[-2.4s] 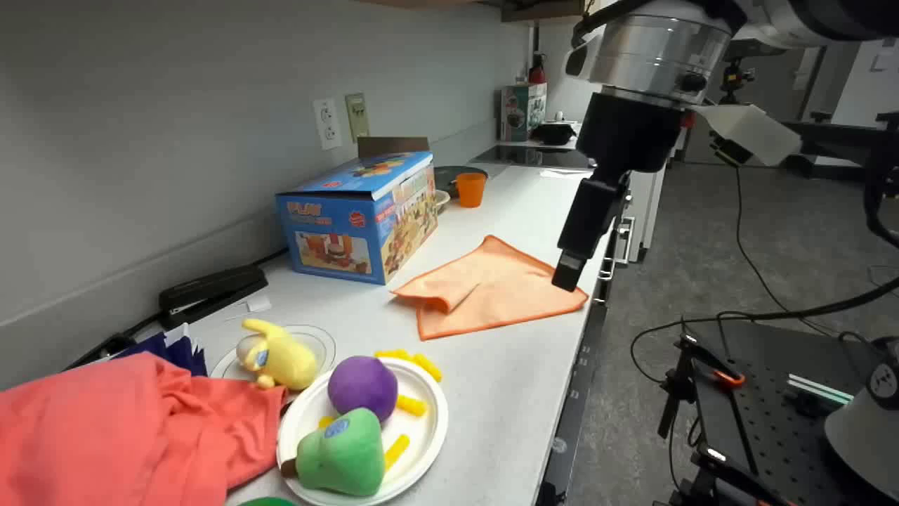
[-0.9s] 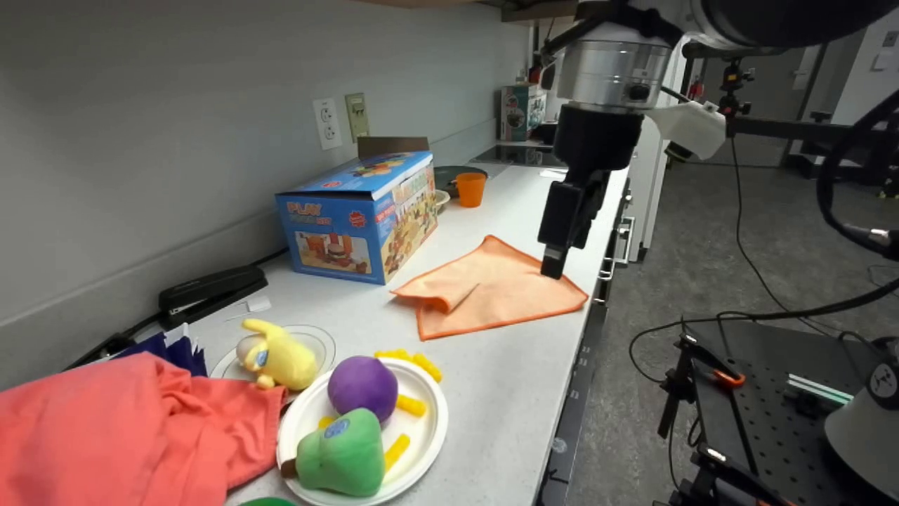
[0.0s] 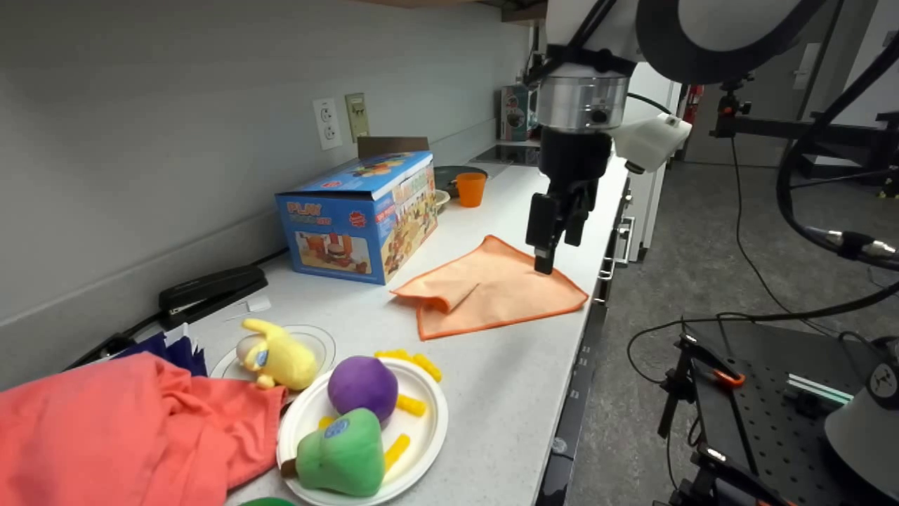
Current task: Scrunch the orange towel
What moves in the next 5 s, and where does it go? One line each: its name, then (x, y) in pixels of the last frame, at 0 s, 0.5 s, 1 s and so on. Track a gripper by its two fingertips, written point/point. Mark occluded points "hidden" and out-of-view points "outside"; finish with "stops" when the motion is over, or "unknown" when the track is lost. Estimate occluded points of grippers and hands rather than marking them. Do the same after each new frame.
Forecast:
orange towel: (487, 290) (487, 290) (489, 290) (494, 290) (503, 290) (510, 288) (501, 279) (493, 257) (484, 239) (463, 236) (457, 240)
gripper: (570, 243)/(544, 270) (592, 251)/(558, 272) (603, 268)/(561, 281) (603, 291)/(564, 300) (595, 296)/(580, 299) (592, 280)/(589, 281) (557, 222)/(555, 223) (528, 182)/(525, 184) (496, 149)/(493, 150) (465, 133)/(463, 134) (464, 141)/(461, 142)

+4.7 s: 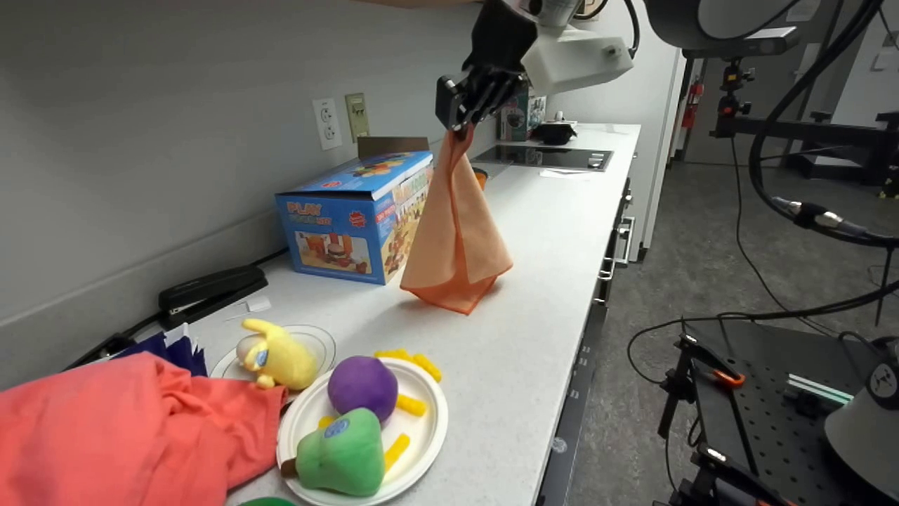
orange towel: (455, 236) (458, 241) (459, 238) (458, 231) (467, 227) (483, 226) (499, 225) (499, 258) (495, 270) (491, 279) (490, 290)
gripper: (458, 135)/(456, 136) (472, 149)/(469, 150) (468, 148)/(465, 149) (461, 119)/(458, 120) (472, 91)/(469, 92) (493, 65)/(490, 66) (519, 76)/(517, 76) (524, 155)/(522, 157) (509, 199)/(507, 201) (497, 186)/(495, 188) (497, 210)/(494, 212)

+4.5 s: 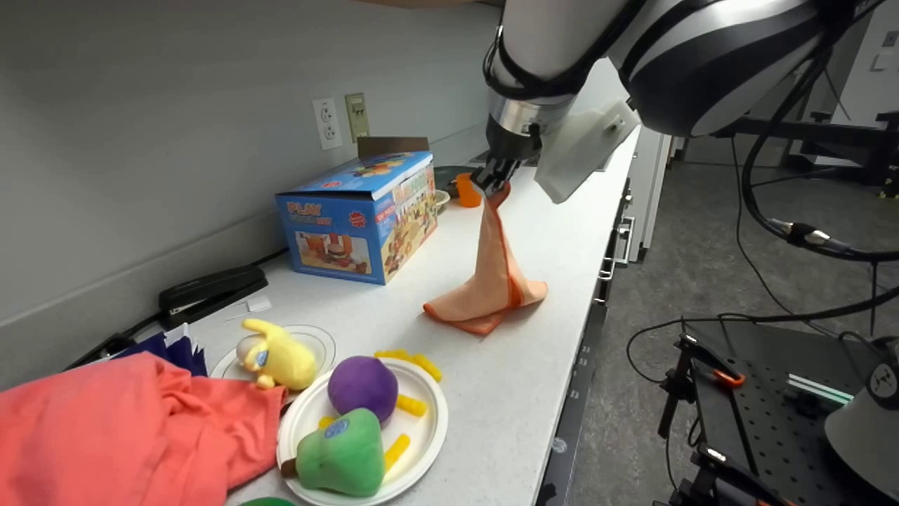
orange towel: (490, 280) (490, 290) (489, 301) (489, 302) (489, 299) (477, 296) (468, 302) stops
gripper: (496, 184)/(493, 186) (498, 215)/(496, 217) (514, 265)/(512, 267) (508, 280)/(505, 282) (513, 279)/(511, 281) (504, 279)/(502, 280) (521, 278)/(495, 290) (529, 231)/(486, 255) (521, 210)/(476, 231) (519, 190)/(476, 208) (537, 164)/(508, 188)

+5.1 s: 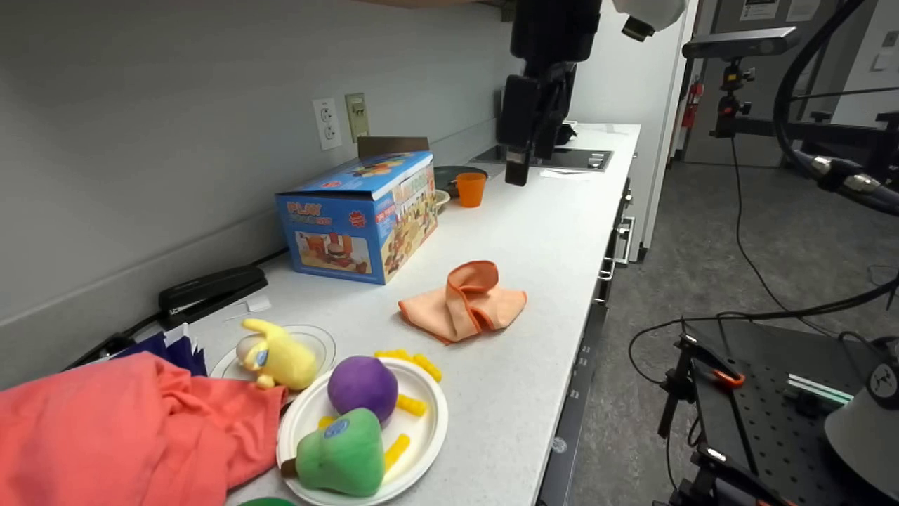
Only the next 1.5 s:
gripper: (541, 157)/(516, 181) (547, 138)/(527, 162) stops

